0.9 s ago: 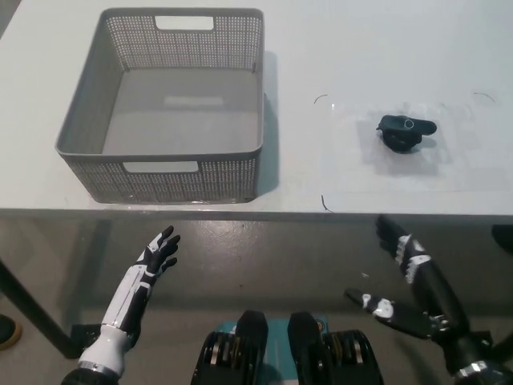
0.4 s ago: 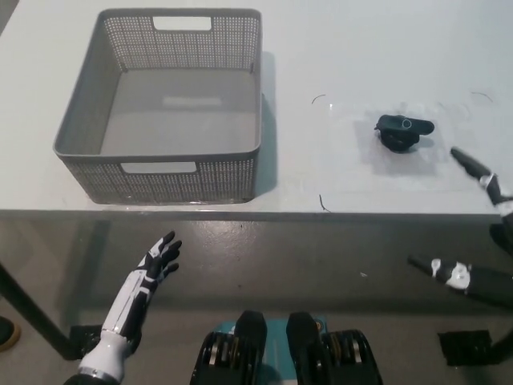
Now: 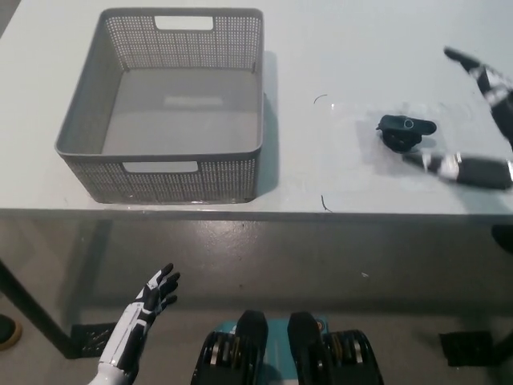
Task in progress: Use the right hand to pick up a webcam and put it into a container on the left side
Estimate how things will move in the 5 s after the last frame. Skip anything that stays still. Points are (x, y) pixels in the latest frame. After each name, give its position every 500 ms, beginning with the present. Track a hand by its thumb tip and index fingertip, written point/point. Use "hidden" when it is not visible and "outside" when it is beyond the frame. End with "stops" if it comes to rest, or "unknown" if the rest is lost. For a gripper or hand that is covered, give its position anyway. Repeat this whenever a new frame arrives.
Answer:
black webcam: (405, 132) (405, 132) (405, 132) (405, 132) (405, 132) (409, 129) (416, 122) (426, 42) hidden hidden hidden
left robot hand: (155, 289)/(172, 265) (155, 295)/(170, 270) (154, 296)/(169, 271) (153, 296)/(169, 269) (153, 294)/(169, 267) (152, 290)/(168, 262) (151, 286)/(168, 259) (151, 281)/(168, 254) (151, 278)/(168, 251) (152, 275)/(168, 248) (155, 272)/(171, 246)
right robot hand: (403, 156)/(446, 51) (385, 76)/(418, 6) (372, 99)/(401, 43) (364, 121)/(391, 73) (364, 144)/(388, 98) (384, 142)/(397, 110) (398, 127)/(405, 106) (405, 46)/(414, 27) outside outside outside

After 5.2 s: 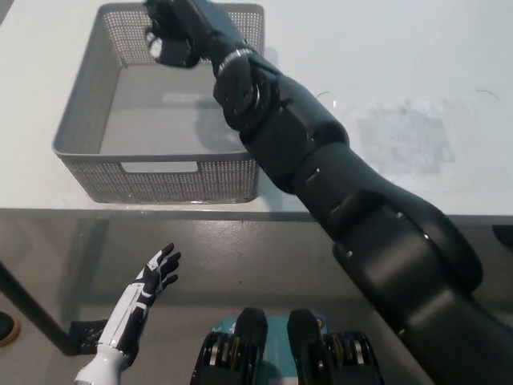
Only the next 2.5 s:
black webcam: (166, 24) (187, 81) (184, 150) (184, 160) stops
right robot hand: (148, 34)/(150, 5) (171, 89)/(179, 44) (169, 76)/(191, 11) outside (307, 13)/(356, 8) (403, 200)/(454, 120)

